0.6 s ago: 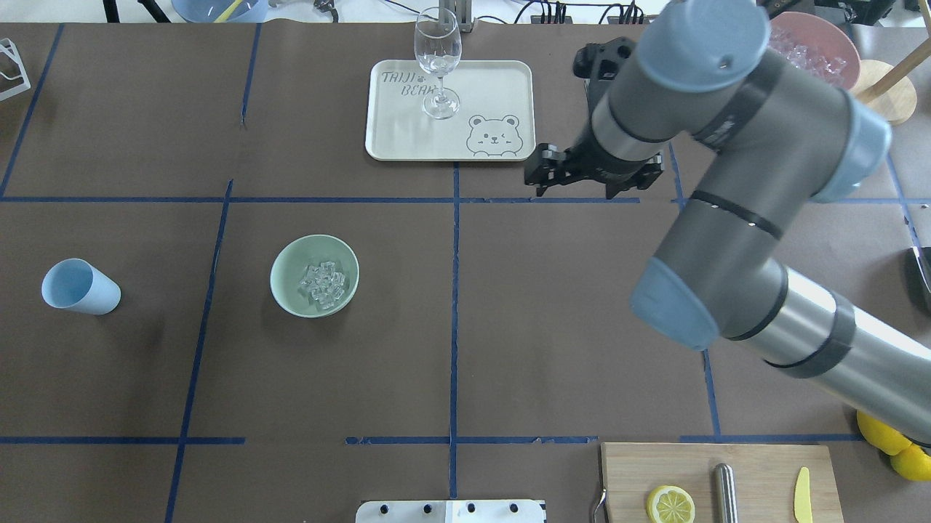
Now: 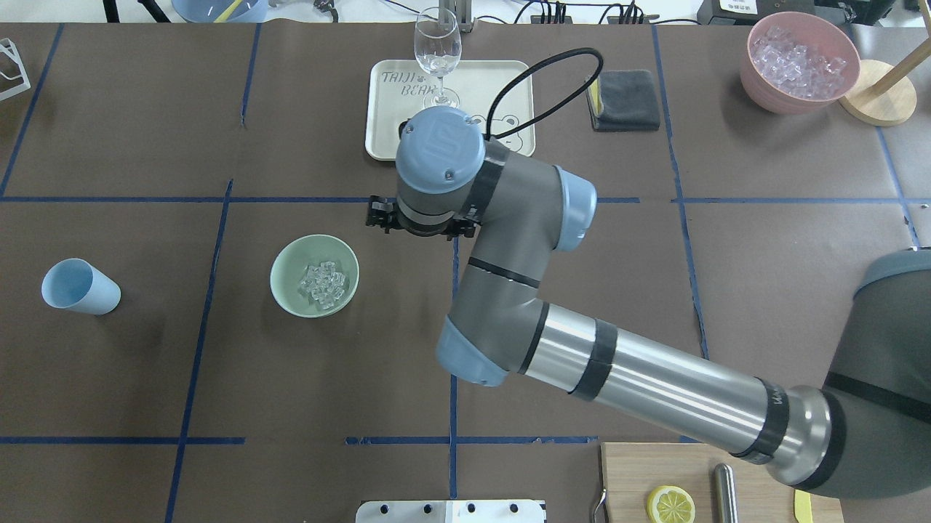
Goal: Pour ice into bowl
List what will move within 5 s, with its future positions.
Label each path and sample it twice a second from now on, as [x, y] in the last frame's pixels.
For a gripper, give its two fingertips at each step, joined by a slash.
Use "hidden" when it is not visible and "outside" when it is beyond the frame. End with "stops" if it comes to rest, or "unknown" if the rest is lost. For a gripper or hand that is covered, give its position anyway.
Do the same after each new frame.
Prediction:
green bowl with ice: [314, 276] [314, 276] [314, 275] [310, 268] [363, 231] [505, 200] [666, 212] [744, 248] [776, 265] stops
robot's right gripper: [390, 228]/[446, 235] [339, 252]/[395, 257] [331, 267]/[378, 270] [352, 271]/[355, 272] [378, 232]/[381, 232] [545, 191]/[547, 191] [706, 205]/[708, 204] [778, 244]/[781, 244] [799, 258]/[811, 256] [866, 211]/[911, 203] outside

